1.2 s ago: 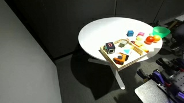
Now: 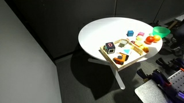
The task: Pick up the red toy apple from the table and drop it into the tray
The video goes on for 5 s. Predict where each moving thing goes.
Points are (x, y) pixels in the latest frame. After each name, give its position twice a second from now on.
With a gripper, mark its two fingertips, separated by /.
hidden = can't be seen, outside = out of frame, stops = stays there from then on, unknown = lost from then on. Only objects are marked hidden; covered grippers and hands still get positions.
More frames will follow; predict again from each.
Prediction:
gripper: outside outside/(178, 22) (172, 20)/(162, 22) (163, 21)/(153, 23) (159, 24)/(150, 26) (157, 26)/(149, 28) (157, 27)/(149, 29) (159, 31)/(150, 34) (158, 34)/(149, 36) (156, 35)/(148, 38) (154, 36)/(147, 39)

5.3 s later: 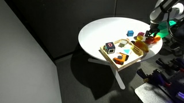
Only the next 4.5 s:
red toy apple: (149, 39) (150, 39) (150, 38) (151, 37) (152, 36) (152, 37) (154, 37) (155, 37) (155, 36) (152, 36)
gripper: (154, 37)/(147, 39) (153, 37)/(147, 39) (153, 36)/(147, 38) (155, 33)/(149, 36) (154, 33)/(149, 36) (155, 33)/(150, 37) (157, 33)/(152, 37) (158, 33)/(153, 37) (158, 33)/(153, 37) (154, 32)/(149, 36)

